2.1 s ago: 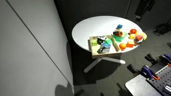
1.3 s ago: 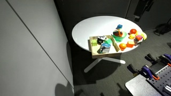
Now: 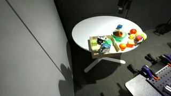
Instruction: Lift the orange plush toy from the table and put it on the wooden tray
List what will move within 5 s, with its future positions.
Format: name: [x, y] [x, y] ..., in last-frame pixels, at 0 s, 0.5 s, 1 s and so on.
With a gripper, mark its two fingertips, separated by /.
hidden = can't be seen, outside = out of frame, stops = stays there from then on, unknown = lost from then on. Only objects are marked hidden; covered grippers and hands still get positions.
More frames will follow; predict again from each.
gripper: [128, 9]/[121, 14] [127, 11]/[123, 15] [127, 11]/[123, 15] [128, 12]/[123, 16] [130, 13]/[124, 17] [133, 18]/[126, 21] [137, 24]/[129, 27] [139, 28]/[131, 31] [139, 28]/[131, 31] [138, 31]/[131, 35] [138, 34]/[134, 39]

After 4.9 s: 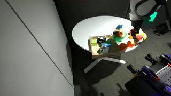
gripper: [138, 33]/[134, 39] [135, 35]/[134, 40] [132, 35]/[133, 41] [133, 36]/[136, 41] [133, 36]/[136, 41] [130, 38]/[133, 43] [127, 39]/[130, 44] [125, 40]/[128, 46] [123, 42]/[126, 47] [122, 42]/[125, 48] [121, 43]/[124, 48]

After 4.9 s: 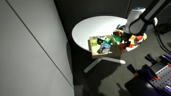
orange plush ball: [123, 46] [123, 46] [122, 46] [122, 44] [121, 43] [118, 42] [113, 41] [109, 40] [107, 40] [107, 40] [103, 44]
gripper: [121, 43]/[124, 48] [121, 44]/[123, 48] [121, 43]/[123, 48] [121, 41]/[123, 46] [121, 40]/[122, 45] [118, 40]/[118, 45] [113, 39]/[113, 43] [108, 37]/[108, 42] [107, 37]/[106, 42] [108, 38]/[107, 43] [108, 38]/[104, 41]

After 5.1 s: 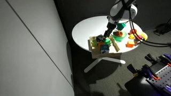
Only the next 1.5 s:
yellow toy banana: [144, 36] [144, 49] hidden hidden
gripper: [108, 37]/[104, 40] [111, 34]/[107, 37] [119, 32]/[114, 35] [126, 30]/[120, 33]

